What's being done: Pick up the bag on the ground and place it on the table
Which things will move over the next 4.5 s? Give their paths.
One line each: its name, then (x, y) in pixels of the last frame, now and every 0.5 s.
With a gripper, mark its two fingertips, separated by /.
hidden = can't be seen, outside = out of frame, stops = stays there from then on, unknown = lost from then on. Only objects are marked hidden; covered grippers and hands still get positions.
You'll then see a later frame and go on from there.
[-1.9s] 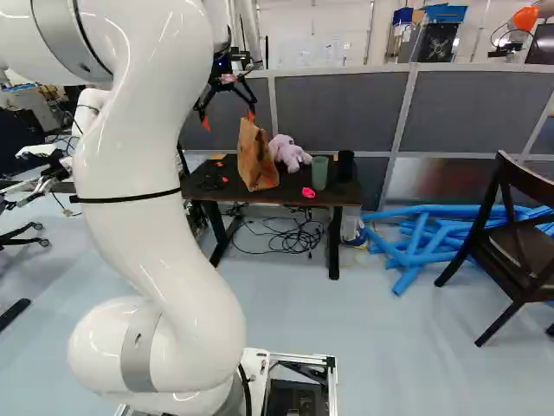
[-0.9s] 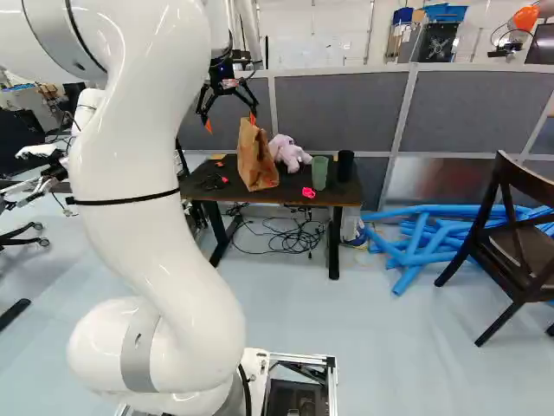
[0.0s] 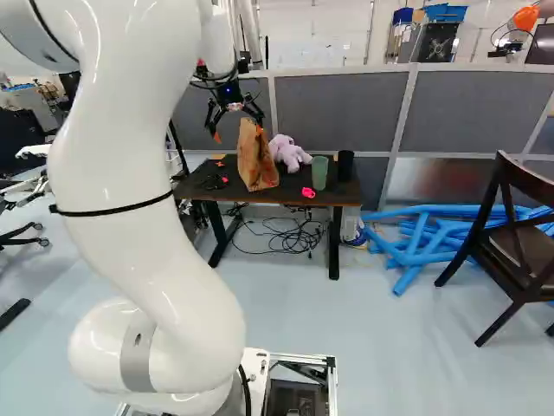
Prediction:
black gripper with orange fingertips: (219, 143)/(258, 135) (225, 152)/(263, 145) (230, 162)/(267, 155) (235, 172)/(272, 166) (239, 188)/(276, 181) (238, 196)/(276, 187) (236, 201)/(276, 193) (234, 205)/(275, 196) stops

